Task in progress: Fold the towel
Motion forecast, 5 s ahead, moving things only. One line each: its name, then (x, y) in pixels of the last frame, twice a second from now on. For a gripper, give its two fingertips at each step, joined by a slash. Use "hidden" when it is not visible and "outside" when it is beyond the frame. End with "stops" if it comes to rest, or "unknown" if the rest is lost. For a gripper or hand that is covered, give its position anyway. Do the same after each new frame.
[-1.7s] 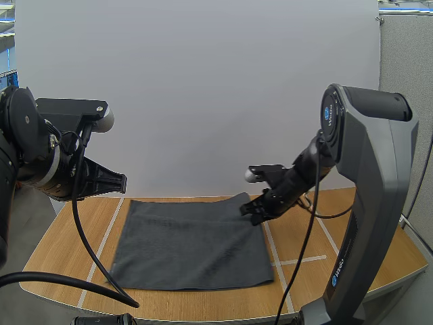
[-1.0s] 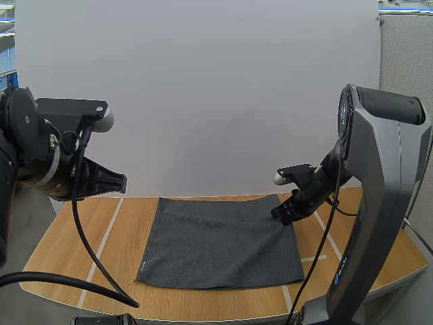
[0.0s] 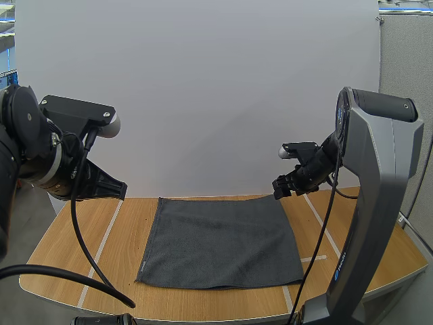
dark gray towel: (220, 243) (220, 243) (220, 243) (220, 243) (220, 243) (220, 242) (213, 243) (204, 244) (196, 243) (191, 243) (189, 243)
left gripper: (124, 190)/(125, 194) (127, 189)/(128, 193) (128, 188)/(129, 192) (128, 188)/(129, 192) (128, 188)/(129, 192) (128, 188)/(129, 192) (128, 188)/(129, 192) (120, 192)/(121, 197) (115, 195)/(116, 200) stops
right gripper: (276, 196)/(285, 193) (271, 193)/(280, 190) (268, 195)/(276, 193) (267, 198)/(272, 196) (265, 196)/(267, 193) (260, 191)/(262, 188) (233, 187)/(235, 185) (199, 188)/(201, 186) (178, 189)/(180, 186) (169, 189)/(171, 186) (164, 191)/(166, 188)

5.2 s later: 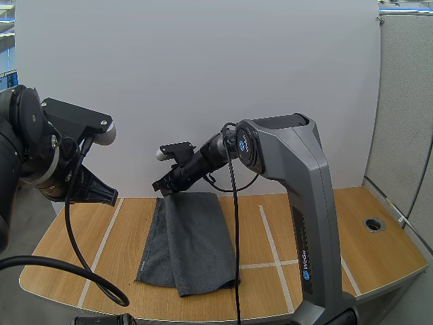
left gripper: (115, 195)/(116, 200) (115, 195)/(116, 200) (115, 195)/(116, 200) (115, 195)/(116, 200) (115, 195)/(116, 200) (115, 195)/(116, 200) (115, 196)/(116, 200) (114, 196)/(115, 200) (114, 199)/(117, 204) (141, 242)/(150, 247) (152, 263)/(164, 267)
right gripper: (162, 193)/(164, 190) (160, 195)/(162, 192) (158, 197)/(160, 194) (154, 197)/(158, 195) (150, 198)/(156, 196) (147, 188)/(155, 186) (153, 173)/(166, 168) (172, 169)/(191, 164) (206, 206)/(208, 183) (244, 237)/(232, 178) (274, 263)/(244, 181)

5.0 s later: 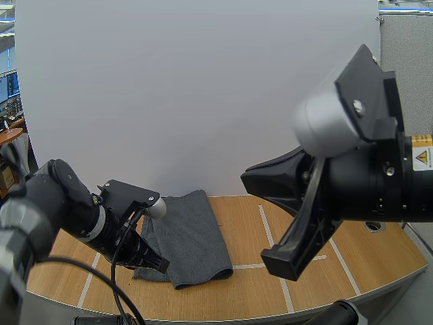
left gripper: (152, 263)/(164, 267) (158, 284)/(173, 283) (158, 284)/(177, 284) (159, 283)/(177, 282) (160, 282)/(177, 280) (166, 279)/(182, 279) (171, 277)/(178, 277) (172, 271)/(175, 272) (161, 257)/(164, 258) (140, 249)/(144, 249) (141, 256)/(144, 256)

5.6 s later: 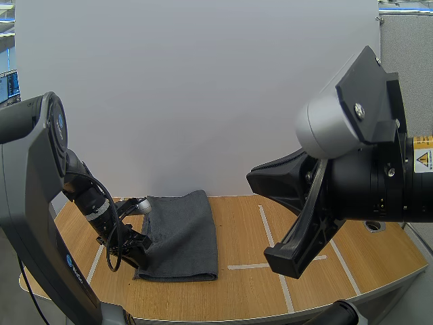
left gripper: (141, 265)/(145, 265) (129, 235)/(148, 236) (130, 218)/(148, 219) (136, 223)/(152, 221) (141, 225)/(156, 222) (143, 228)/(158, 225) (146, 231)/(160, 227) (148, 230)/(161, 226) (150, 231)/(163, 227) (152, 233)/(167, 231) (150, 231)/(163, 230)
right gripper: (276, 261)/(250, 180) (265, 257)/(245, 188) (219, 249)/(222, 222) (190, 240)/(206, 221) (194, 256)/(209, 245) (193, 267)/(206, 262) (193, 272)/(207, 268) stops

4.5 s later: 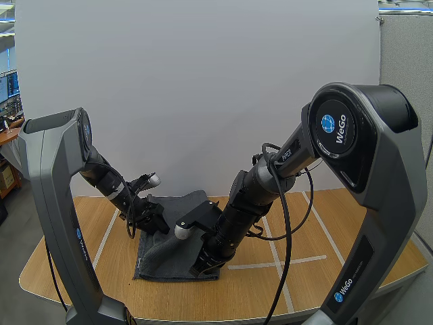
left gripper: (152, 233)/(167, 231) (150, 231)/(163, 230) (149, 227)/(157, 226) (147, 223)/(151, 223) (140, 204)/(149, 204) (134, 188)/(148, 187) (134, 181)/(149, 180) (135, 173)/(150, 172) (134, 165)/(151, 164) (133, 159)/(150, 158) (133, 159)/(150, 158)
right gripper: (194, 273)/(207, 269) (194, 273)/(207, 269) (194, 273)/(207, 269) (194, 274)/(207, 269) (200, 255)/(214, 250) (204, 238)/(219, 233) (203, 224)/(216, 218) (202, 209)/(212, 204) (198, 203)/(208, 198) (197, 205)/(205, 201) (211, 208)/(213, 204)

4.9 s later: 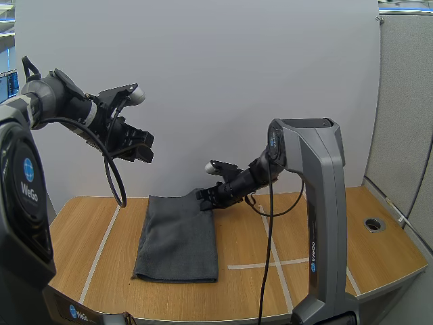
dark gray towel: (178, 239) (204, 239) (220, 251) (216, 260) (220, 261) (221, 261) (221, 261) (221, 261) (221, 261) (216, 254) (210, 244)
left gripper: (133, 159)/(150, 158) (133, 159)/(150, 158) (132, 160)/(150, 159) (131, 160)/(148, 161) (125, 168)/(142, 171) (128, 212)/(145, 216) (133, 250)/(150, 253) (144, 259)/(159, 259) (152, 258)/(167, 256) (153, 243)/(164, 241) (152, 224)/(159, 223)
right gripper: (202, 208)/(204, 204) (238, 207)/(240, 203) (267, 227)/(269, 224) (269, 247)/(272, 243) (269, 247)/(280, 243) (270, 217)/(285, 215) (269, 200)/(283, 200) (266, 196)/(286, 194) (265, 196)/(287, 192) (266, 198)/(288, 193) (267, 199)/(289, 194)

